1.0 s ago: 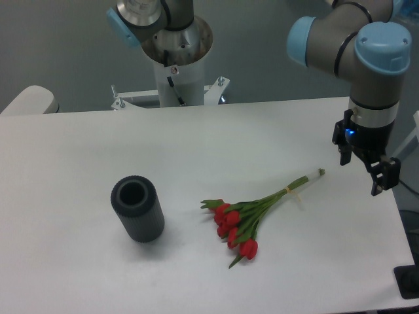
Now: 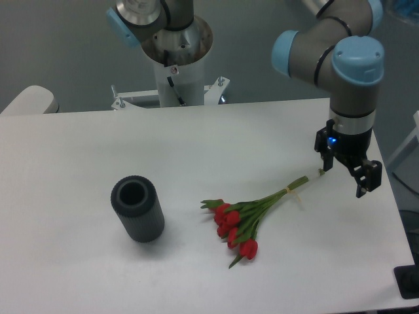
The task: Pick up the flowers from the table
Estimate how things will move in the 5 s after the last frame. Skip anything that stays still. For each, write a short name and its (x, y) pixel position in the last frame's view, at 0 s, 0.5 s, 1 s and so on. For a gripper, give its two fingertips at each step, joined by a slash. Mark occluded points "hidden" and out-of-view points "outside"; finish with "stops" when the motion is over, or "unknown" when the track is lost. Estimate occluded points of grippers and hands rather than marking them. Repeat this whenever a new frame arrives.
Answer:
bouquet of red tulips: (251, 217) (251, 217) (251, 217) (251, 217) (251, 217) (251, 217) (251, 217) (251, 217) (257, 223) (257, 228) (254, 229)
gripper: (360, 193)/(330, 169) (336, 196)/(303, 177) (309, 213)/(279, 193) (293, 208)/(264, 188) (279, 204)/(252, 184) (276, 210)/(249, 190) (275, 213)/(249, 193) (267, 209)/(259, 203) (272, 212)/(266, 207) (279, 223)/(272, 218) (270, 225)/(263, 220)

